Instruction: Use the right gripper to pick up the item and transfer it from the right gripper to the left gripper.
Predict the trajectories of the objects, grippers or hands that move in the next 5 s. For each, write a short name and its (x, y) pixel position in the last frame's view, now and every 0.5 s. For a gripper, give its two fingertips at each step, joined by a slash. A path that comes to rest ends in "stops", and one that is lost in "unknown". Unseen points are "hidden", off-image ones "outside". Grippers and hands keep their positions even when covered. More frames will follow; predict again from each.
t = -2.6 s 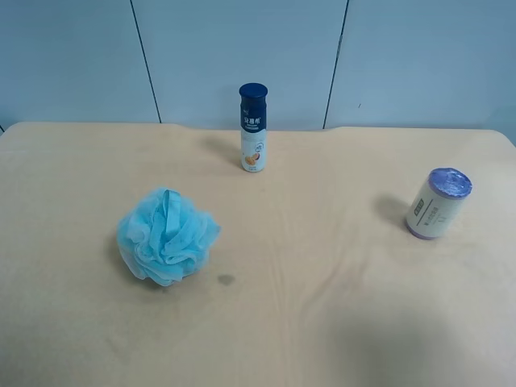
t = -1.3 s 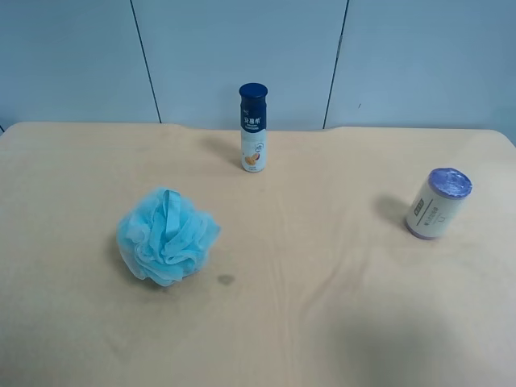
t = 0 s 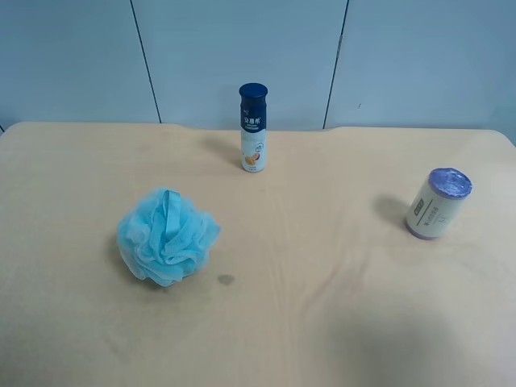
right gripper: outside outside outside outside (427, 189)/(499, 183) (429, 195)/(500, 190) (429, 199)/(498, 192) (422, 203)/(488, 195) (413, 208)/(475, 201) (417, 206)/(467, 201) (420, 204)/(464, 201)

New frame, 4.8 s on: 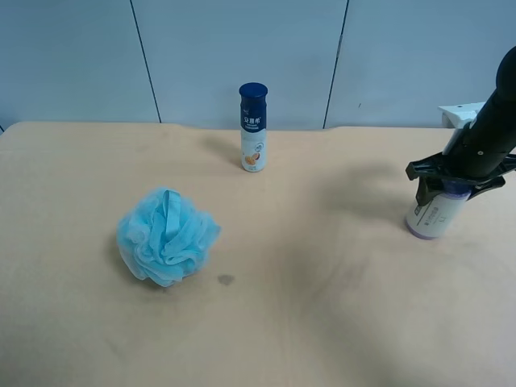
white garbage bag roll with purple ends: (438, 204) (438, 204) (443, 196) (423, 182) (369, 162) (298, 147) (265, 147) (260, 152) (255, 157) (252, 160) (252, 160)
right gripper: (420, 204)/(464, 201) (420, 204)/(464, 200) (424, 195)/(469, 193) (406, 177)/(450, 179) (359, 146)/(394, 162) (296, 121)/(319, 152) (263, 121)/(288, 151) (258, 127)/(283, 157) (253, 132)/(277, 163) (250, 135)/(274, 166) (250, 135)/(274, 166)

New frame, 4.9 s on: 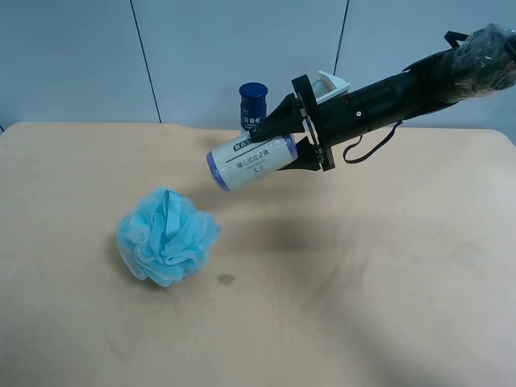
white garbage bag roll with purple ends: (252, 160) (252, 160) (252, 160) (252, 160) (252, 160) (252, 160) (252, 159) (252, 148) (249, 136) (233, 121) (228, 118)
left gripper: outside (78, 190)/(23, 214) (107, 181)/(62, 206) (133, 169)/(98, 196) (135, 163)/(101, 191) (136, 158)/(103, 188) (143, 151)/(113, 186) (159, 135)/(140, 174) (173, 120)/(163, 163) (175, 115)/(167, 158) (183, 109)/(178, 157)
right gripper: (250, 135)/(274, 166) (250, 135)/(274, 166) (250, 135)/(274, 166) (250, 135)/(274, 166) (250, 135)/(274, 166) (250, 136)/(274, 166) (251, 135)/(275, 165) (251, 123)/(275, 155) (248, 110)/(272, 145) (234, 92)/(257, 133) (227, 88)/(251, 131)

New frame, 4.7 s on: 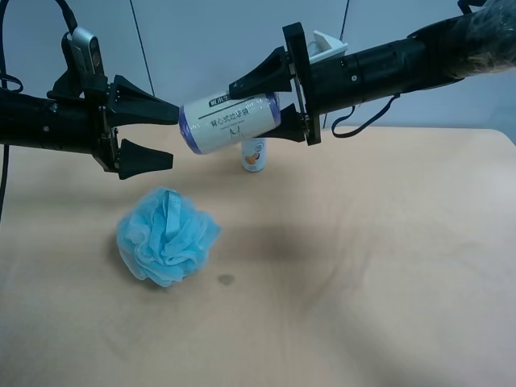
white garbage bag roll with purple ends: (230, 120) (226, 115) (224, 115) (224, 114) (224, 111) (226, 109) (229, 110) (229, 104) stops
left gripper: (179, 115)/(173, 161) (187, 104)/(182, 154) (202, 94)/(198, 151) (206, 94)/(203, 146) (213, 96)/(210, 143) (213, 96)/(211, 140) (214, 98)/(211, 139) (213, 91)/(210, 134) stops
right gripper: (230, 91)/(254, 133) (225, 86)/(249, 129) (225, 85)/(249, 129) (225, 84)/(248, 128) (224, 81)/(247, 126) (223, 79)/(246, 126) (222, 78)/(246, 132) (255, 104)/(286, 131) (331, 135)/(376, 126) (404, 147)/(458, 128) (466, 168)/(514, 157)

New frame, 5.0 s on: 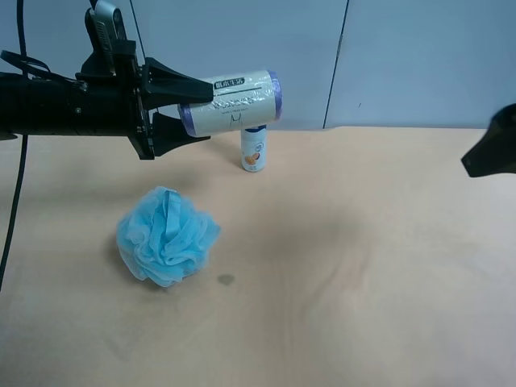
white garbage bag roll with purple ends: (231, 103) (231, 105) (231, 108) (231, 116) (231, 121) (231, 121) (231, 121) (230, 124) (222, 120) (159, 144) (106, 163)
left gripper: (213, 92)/(210, 134) (213, 93)/(210, 135) (213, 97)/(210, 138) (213, 105)/(209, 144) (214, 110)/(208, 148) (214, 110)/(208, 148) (214, 110)/(208, 148) (213, 114)/(208, 150) (207, 110)/(196, 135) (159, 139)/(143, 151) (111, 161)/(86, 163)

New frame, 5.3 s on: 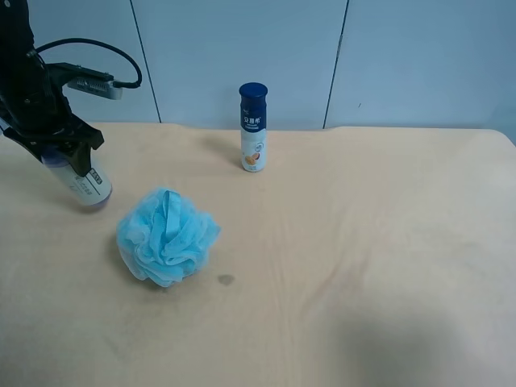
white garbage bag roll with purple ends: (77, 174) (82, 187) stops
left gripper: (84, 173)/(55, 170) (88, 187)/(60, 183) (93, 193)/(53, 182) (95, 187)/(38, 168) (94, 164)/(32, 149) (84, 155)/(23, 148) (61, 162)/(10, 172) (45, 167)/(0, 189) outside outside outside

